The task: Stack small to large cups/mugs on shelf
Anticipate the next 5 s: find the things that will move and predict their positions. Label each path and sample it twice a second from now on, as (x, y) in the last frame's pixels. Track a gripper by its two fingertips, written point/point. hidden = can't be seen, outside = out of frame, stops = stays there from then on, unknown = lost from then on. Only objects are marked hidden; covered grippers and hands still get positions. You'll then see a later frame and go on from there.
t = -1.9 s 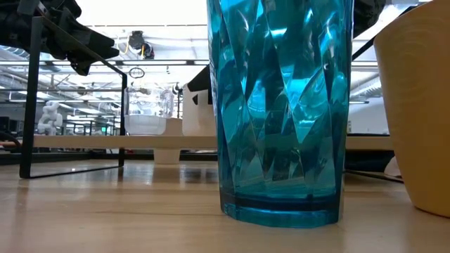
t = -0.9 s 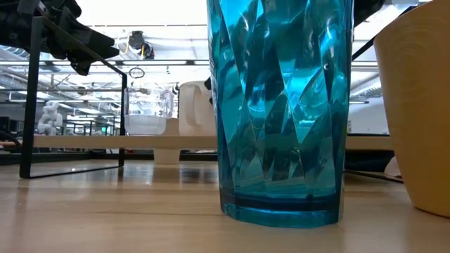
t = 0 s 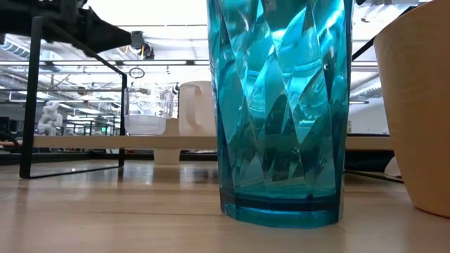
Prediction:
beige tapered cup: (167, 140) (167, 140) (167, 140) (167, 140) (167, 140) (166, 140) (162, 140) (173, 104) (187, 41) (191, 14) (192, 10)
robot's left gripper: (134, 40)/(133, 35) (154, 49)/(155, 47) (165, 90)/(166, 87) (165, 117)/(166, 115) (162, 122)/(164, 120) (161, 135)/(163, 133) (162, 134)/(162, 134) (172, 104)/(172, 104) (193, 28)/(193, 27) (191, 11)/(191, 11) (191, 11)/(191, 11)
robot's right gripper: (224, 16)/(224, 29) (239, 49)/(242, 51) (252, 45)/(253, 47) (254, 46)/(254, 48) (254, 46)/(254, 48) (254, 46)/(254, 48) (255, 46)/(255, 49) (255, 50)/(255, 51) (256, 53)/(257, 55) (232, 17)/(236, 32) (208, 12)/(214, 28)

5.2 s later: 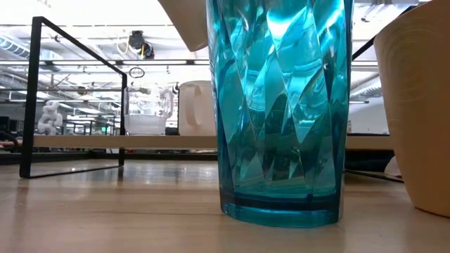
beige tapered cup: (192, 9) (195, 6) (195, 6) (195, 6) (194, 6) (196, 4) (200, 5) (204, 15) hidden hidden hidden
robot's left gripper: (192, 10)/(192, 10) (195, 7)/(195, 7) (194, 7)/(194, 7) (194, 7)/(194, 7) (194, 9)/(194, 7) (197, 13)/(195, 6) (191, 6)/outside outside outside outside (109, 4)/outside
robot's right gripper: (206, 9)/(210, 27) (186, 22)/(190, 39) (181, 22)/(186, 39) (182, 24)/(186, 37) (182, 24)/(186, 37) (184, 22)/(188, 34) (187, 22)/(191, 33) (198, 47)/(205, 53) (253, 9)/(258, 20) (274, 5)/(279, 20) (280, 9)/(277, 28)

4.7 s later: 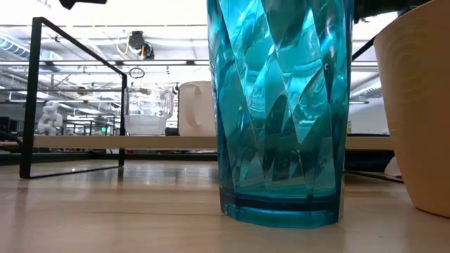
robot's left gripper: (109, 3)/outside (111, 3)/outside (116, 2)/outside (119, 7)/outside (120, 10)/outside (120, 13)/(119, 3) (119, 12)/(118, 2) (125, 8)/outside outside outside outside
robot's right gripper: (270, 12)/(275, 26) (287, 11)/(279, 30) (282, 14)/(277, 32) (272, 5)/(277, 19) (260, 4)/(276, 12) (250, 3)/(268, 8) (271, 21)/(289, 25) (263, 28)/(276, 40) (260, 28)/(271, 41) (259, 35)/(270, 47) (259, 37)/(269, 50)

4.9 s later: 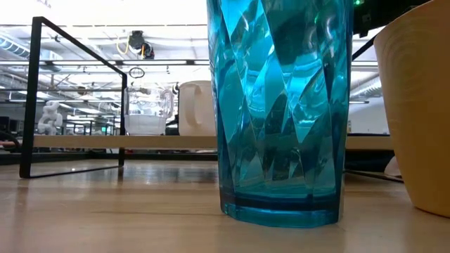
robot's left gripper: outside (254, 2)/outside (259, 7)/outside (254, 3)/(254, 3) outside outside (255, 6)/(255, 6) (261, 48)/(261, 48) (262, 65)/(262, 65) (266, 69)/(266, 69) (268, 78)/(268, 78)
robot's right gripper: (259, 36)/(269, 50) (257, 35)/(267, 50) (257, 36)/(266, 51) (256, 32)/(265, 48) (259, 28)/(268, 43) (293, 29)/(299, 37) (309, 1)/(318, 6) (310, 4)/(320, 8) (314, 5)/(326, 7) stops

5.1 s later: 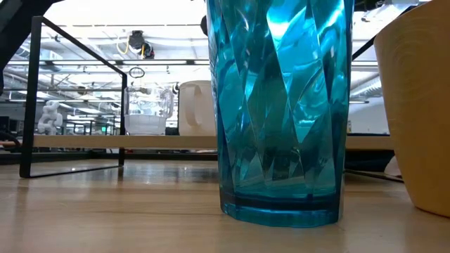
robot's left gripper: (269, 78)/(268, 78) (269, 78)/(269, 78) (269, 78)/(269, 78) (270, 79)/(268, 77) (270, 79)/(267, 77) (269, 79)/(266, 77) (268, 79)/(266, 77) (268, 79)/(266, 77) (267, 79)/(265, 77) (268, 82)/(264, 76) (272, 75)/(267, 69)

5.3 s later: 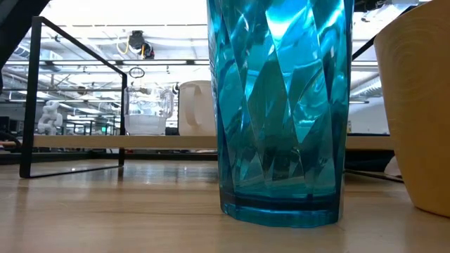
robot's left gripper: (267, 54)/(261, 47) outside outside outside (105, 3)/outside (94, 9)/outside (96, 15)/outside (96, 15)/outside (96, 15)/outside (96, 14)/outside (98, 19)/outside
robot's right gripper: (314, 5)/(326, 8) outside/(327, 3) outside outside outside outside outside outside outside outside outside/(362, 22)

